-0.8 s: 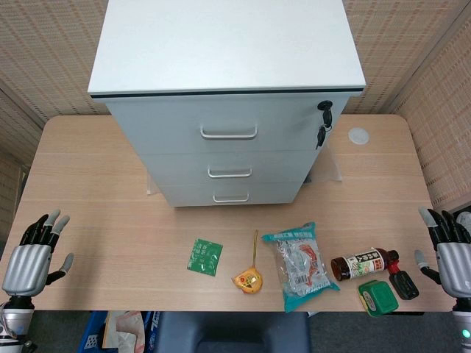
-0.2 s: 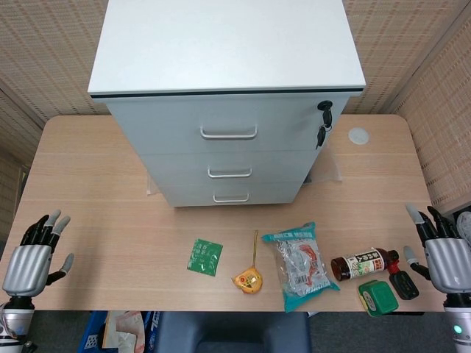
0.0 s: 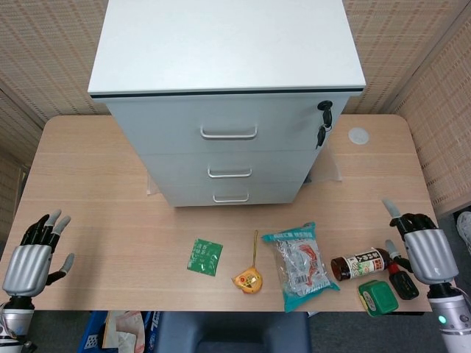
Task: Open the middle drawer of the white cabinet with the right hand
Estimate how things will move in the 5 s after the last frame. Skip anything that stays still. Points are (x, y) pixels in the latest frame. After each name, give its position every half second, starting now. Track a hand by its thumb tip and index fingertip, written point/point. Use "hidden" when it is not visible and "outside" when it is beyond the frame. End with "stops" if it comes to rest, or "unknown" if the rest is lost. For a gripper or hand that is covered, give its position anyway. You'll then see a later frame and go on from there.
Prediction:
white cabinet drawer with handle: (230, 195) (230, 195) (230, 195) (230, 195) (230, 195) (230, 197) (230, 202) (230, 206) (230, 210) (230, 214) (229, 219)
left robot hand: (72, 254)/(69, 217) (71, 257)/(68, 220) (71, 257)/(68, 220) (70, 258)/(68, 221) (69, 258)/(67, 222) (69, 259)/(67, 223) stops
right robot hand: (388, 240)/(385, 199) (331, 229)/(317, 202) (295, 224)/(276, 200) (272, 220)/(251, 197) (263, 219)/(243, 197) (261, 222)/(241, 201) (261, 231)/(239, 210) (259, 241)/(236, 221) (257, 250)/(233, 229) (256, 256)/(232, 236) (256, 268)/(231, 247)

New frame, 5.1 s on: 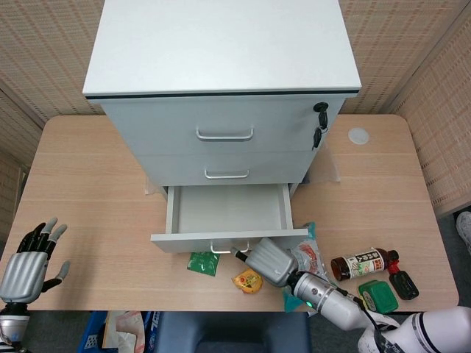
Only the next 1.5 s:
right robot hand: (255, 271)/(231, 249) (252, 279)/(224, 258) (269, 265)/(240, 239) (324, 241)/(303, 209)

